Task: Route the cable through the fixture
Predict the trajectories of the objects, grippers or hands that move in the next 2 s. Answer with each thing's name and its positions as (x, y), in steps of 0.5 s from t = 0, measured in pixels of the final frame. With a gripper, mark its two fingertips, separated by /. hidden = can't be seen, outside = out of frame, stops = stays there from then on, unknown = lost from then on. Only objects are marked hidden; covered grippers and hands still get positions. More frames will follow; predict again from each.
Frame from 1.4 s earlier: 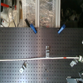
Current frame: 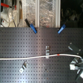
white cable with red mark: (41, 57) (39, 56) (38, 57) (37, 57) (36, 57)
robot's right gripper: (80, 59)/(80, 58) (73, 60)/(73, 59) (72, 61)/(72, 60) (71, 60)/(72, 59) (69, 59)/(69, 58)

